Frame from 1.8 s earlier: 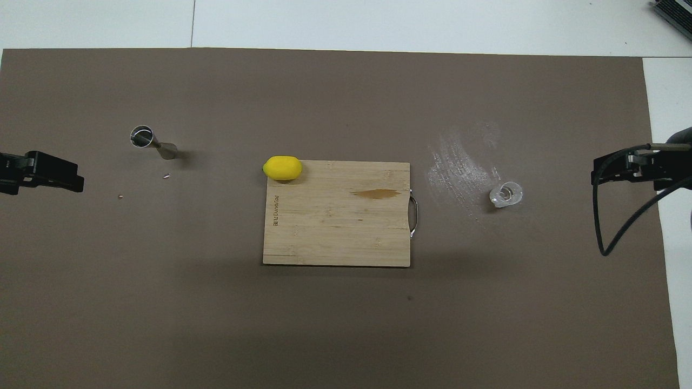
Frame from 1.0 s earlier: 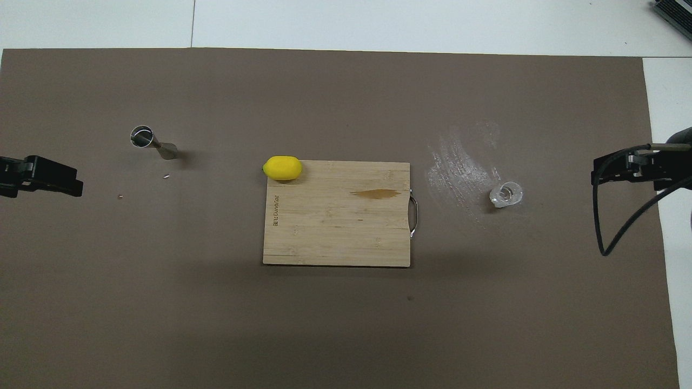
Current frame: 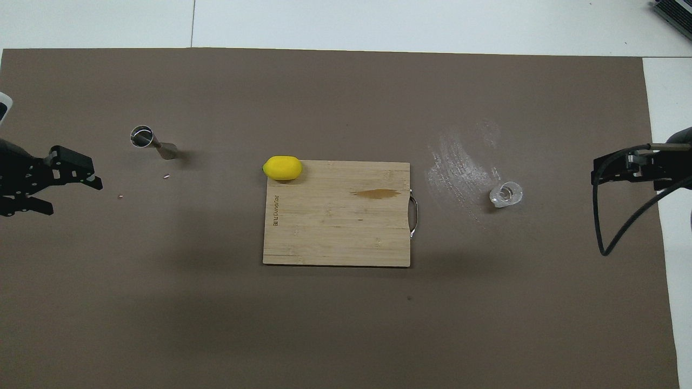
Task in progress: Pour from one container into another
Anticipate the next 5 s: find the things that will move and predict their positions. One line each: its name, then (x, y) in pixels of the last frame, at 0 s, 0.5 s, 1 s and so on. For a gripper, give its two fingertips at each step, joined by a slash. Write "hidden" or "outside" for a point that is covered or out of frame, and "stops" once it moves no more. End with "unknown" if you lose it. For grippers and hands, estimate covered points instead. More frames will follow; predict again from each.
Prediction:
robot's left gripper: (97, 184)/(51, 208) (99, 165)/(62, 201) (96, 127)/(91, 176) (60, 124)/(89, 168) (60, 132)/(97, 167) (69, 142)/(108, 174) (80, 146)/(116, 179) (80, 149)/(118, 176) (92, 149)/(129, 170) (114, 146)/(151, 165) (121, 142)/(157, 159)

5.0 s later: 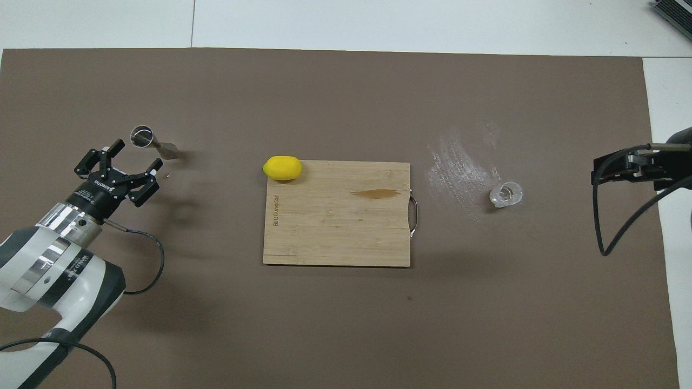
steel jigger: (152, 143) (152, 143) (152, 143) (152, 143) (152, 143) (152, 143) (152, 143) (177, 140) (219, 135) (268, 137) (339, 176)
robot's left gripper: (121, 142)/(157, 159) (126, 131)/(161, 148) (129, 132)/(161, 147) (132, 131)/(159, 144) (129, 129)/(156, 141) (128, 127)/(154, 139) (133, 128)/(153, 137) (136, 128)/(155, 136) (176, 110)/(195, 123) (254, 117)/(271, 135) (344, 166)/(358, 187)

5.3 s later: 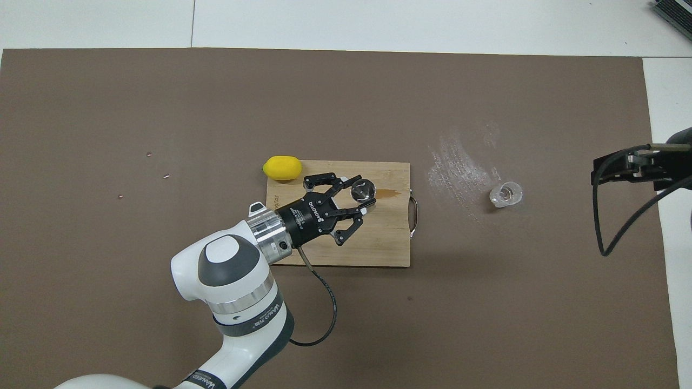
steel jigger: (363, 192) (372, 187) (373, 189) (376, 193) stops
small clear glass: (506, 194) (506, 194) (506, 194) (506, 194) (506, 194) (506, 194) (506, 194) (506, 194) (506, 194) (505, 196) (493, 189)
robot's left gripper: (360, 176)/(373, 196) (369, 172)/(381, 191) (369, 173)/(381, 192) (375, 179)/(386, 199) (365, 172)/(385, 210) (371, 166)/(392, 207) (312, 136)/(326, 180) (234, 110)/(232, 155) (159, 105)/(135, 142) (109, 148)/(60, 163) (78, 190)/(20, 193)
robot's right gripper: (654, 184)/(595, 179) (663, 185)/(605, 178) (651, 187)/(595, 171) (603, 185)/(566, 146) (580, 188)/(566, 141) (549, 202)/(543, 161) (535, 214)/(529, 177) (511, 212)/(506, 177) (504, 217)/(498, 182) (500, 210)/(497, 187) (492, 205)/(489, 185)

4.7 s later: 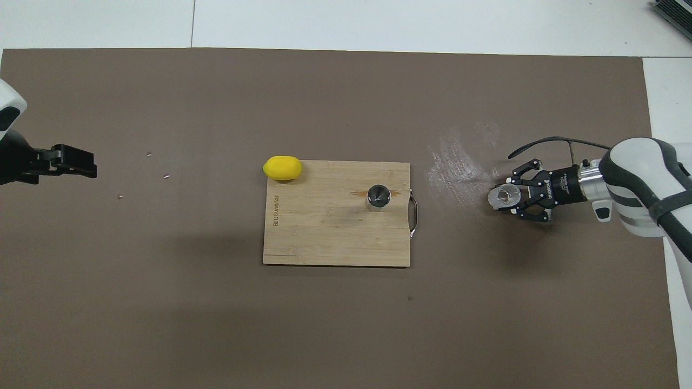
small clear glass: (504, 197) (485, 183) (461, 168) (427, 162) (405, 172) (400, 180) (396, 184) (397, 184) hidden hidden hidden
robot's left gripper: (92, 169)/(37, 176) (55, 189)/outside (61, 192)/outside (56, 193)/outside (59, 197)/outside stops
robot's right gripper: (498, 208)/(495, 188) (487, 198)/(484, 178) (459, 182)/(457, 160) (430, 175)/(428, 153) (407, 188)/(402, 165) (409, 188)/(402, 167) (409, 188)/(399, 168) (411, 185)/(399, 165) (409, 184)/(396, 165) stops

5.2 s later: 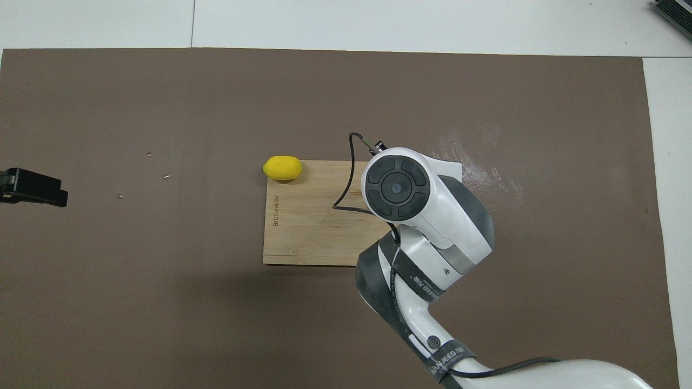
small clear glass: hidden hidden hidden hidden (390, 182) (409, 174) (450, 160) (494, 165) (516, 178) (519, 187) (520, 191)
robot's right gripper: (408, 181)/(393, 163) (405, 182)/(390, 165) (402, 185)/(388, 166) (403, 185)/(391, 166) (406, 184)/(396, 163) (408, 185)/(401, 163) (441, 172)/(443, 151) (491, 175)/(493, 155) (511, 192)/(511, 172) (511, 199)/(510, 180) (518, 208)/(517, 174)

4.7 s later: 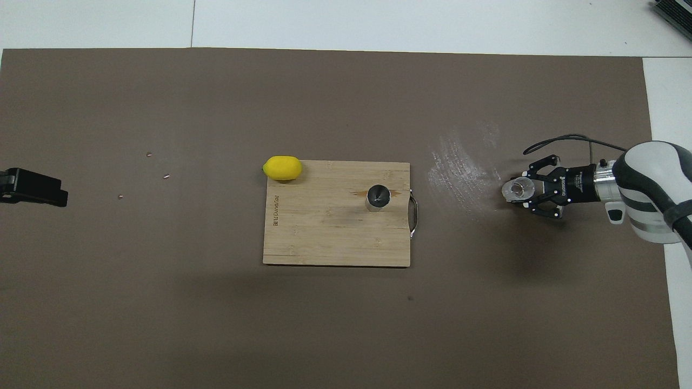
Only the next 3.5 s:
robot's right gripper: (511, 200)/(510, 181) (523, 209)/(523, 173) (553, 204)/(545, 167) (545, 199)/(515, 174) (566, 191)/(522, 183) (650, 186)/(593, 178) (679, 176)/(620, 165) (668, 184)/(608, 176)

